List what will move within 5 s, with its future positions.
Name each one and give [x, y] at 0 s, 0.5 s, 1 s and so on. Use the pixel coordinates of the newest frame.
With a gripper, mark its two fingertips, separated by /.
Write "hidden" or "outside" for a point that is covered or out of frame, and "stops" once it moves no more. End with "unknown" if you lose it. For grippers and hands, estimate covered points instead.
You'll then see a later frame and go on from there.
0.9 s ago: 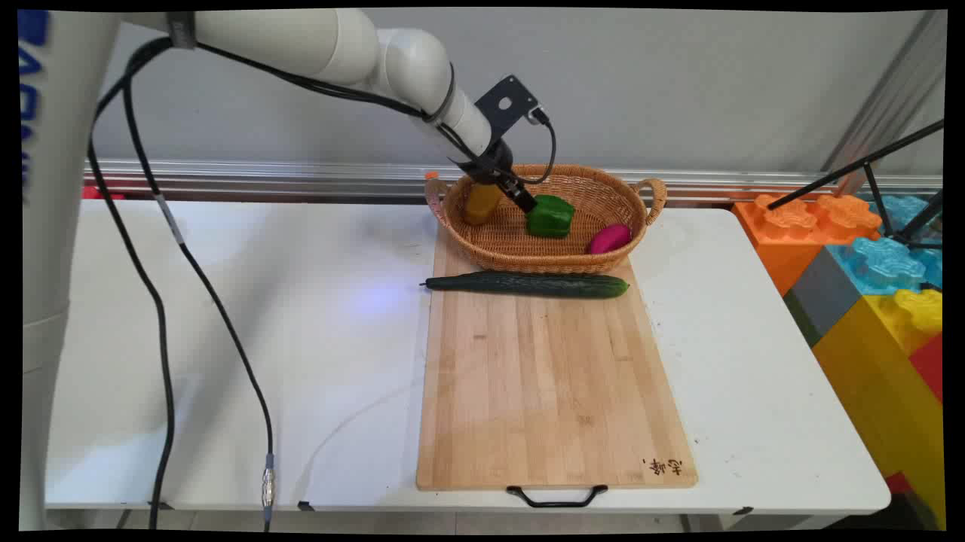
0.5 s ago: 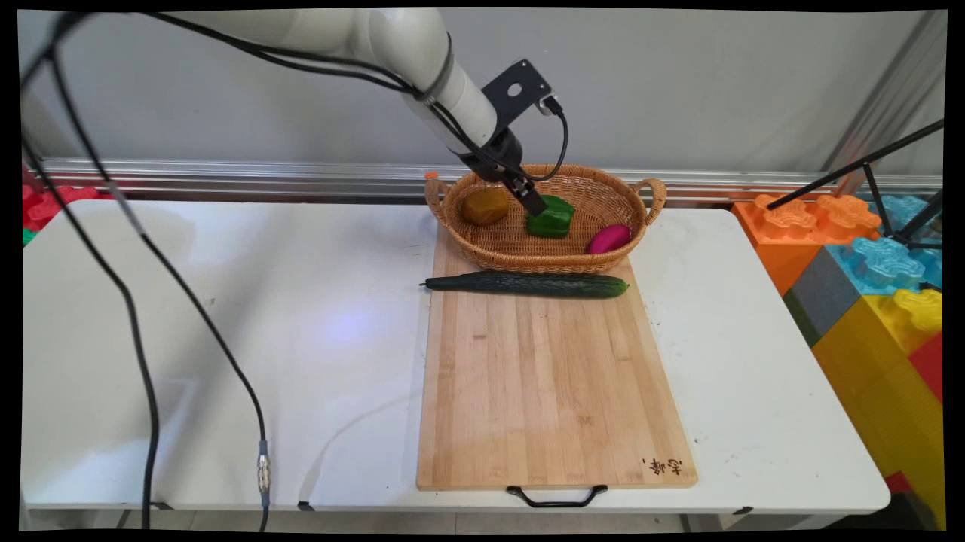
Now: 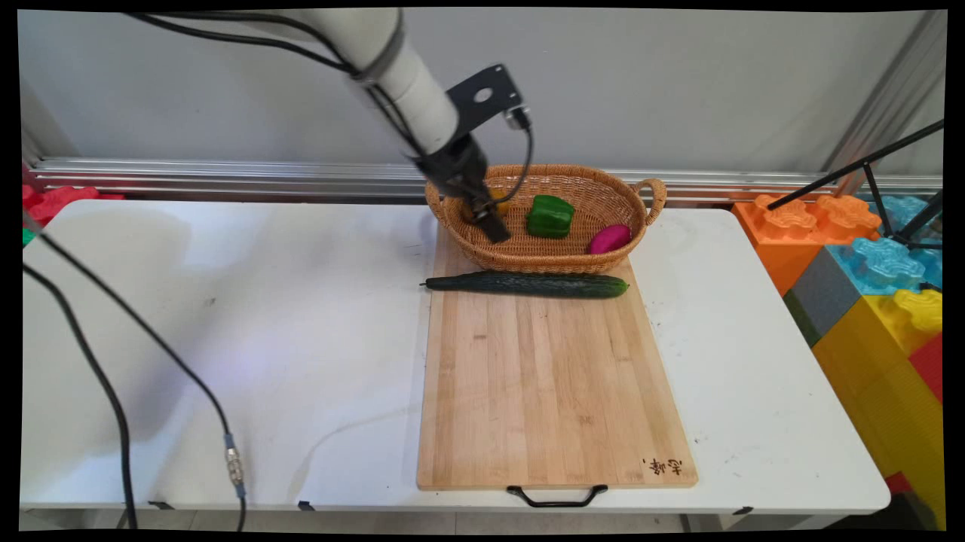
green cucumber: [529, 285] [529, 285] [529, 285] [529, 285] [529, 285] [529, 285] [529, 289] [561, 304] [582, 288] [587, 224] [589, 172]
black robot gripper: [502, 241]/[501, 224] [473, 269]/[476, 248] [445, 297]/[451, 271] [456, 304]/[458, 275] [464, 306]/[464, 275] [464, 301]/[464, 281] [458, 304]/[460, 291] [475, 314]/[478, 300] [489, 298]/[492, 284] [499, 242]/[502, 229] [508, 196]/[511, 186]

